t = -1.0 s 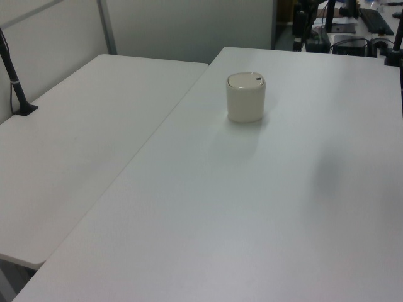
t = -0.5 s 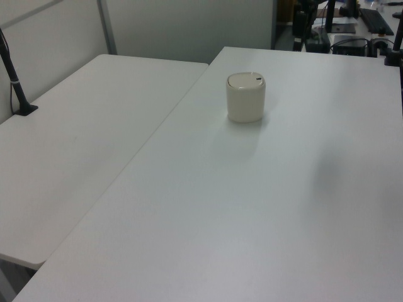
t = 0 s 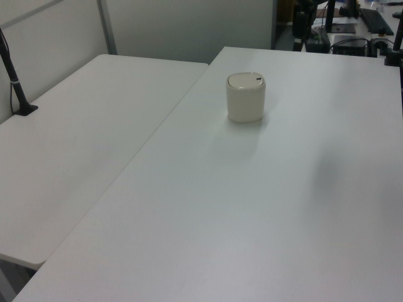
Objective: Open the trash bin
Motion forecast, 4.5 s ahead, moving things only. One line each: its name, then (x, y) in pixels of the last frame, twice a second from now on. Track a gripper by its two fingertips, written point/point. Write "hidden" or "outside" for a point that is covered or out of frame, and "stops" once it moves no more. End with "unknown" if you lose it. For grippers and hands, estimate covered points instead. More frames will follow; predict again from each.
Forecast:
cream trash bin lid: (244, 80) (244, 80) (244, 80) (244, 80) (244, 80) (243, 81) (233, 69) stops
gripper: (304, 39)/(296, 50) (298, 39)/(294, 50) (270, 42)/(267, 45) (257, 58)/(257, 58) (258, 74)/(258, 74) (257, 76)/(257, 76) (256, 55)/(256, 56) (277, 37)/(274, 38) (304, 36)/(291, 43) (307, 43)/(295, 52)

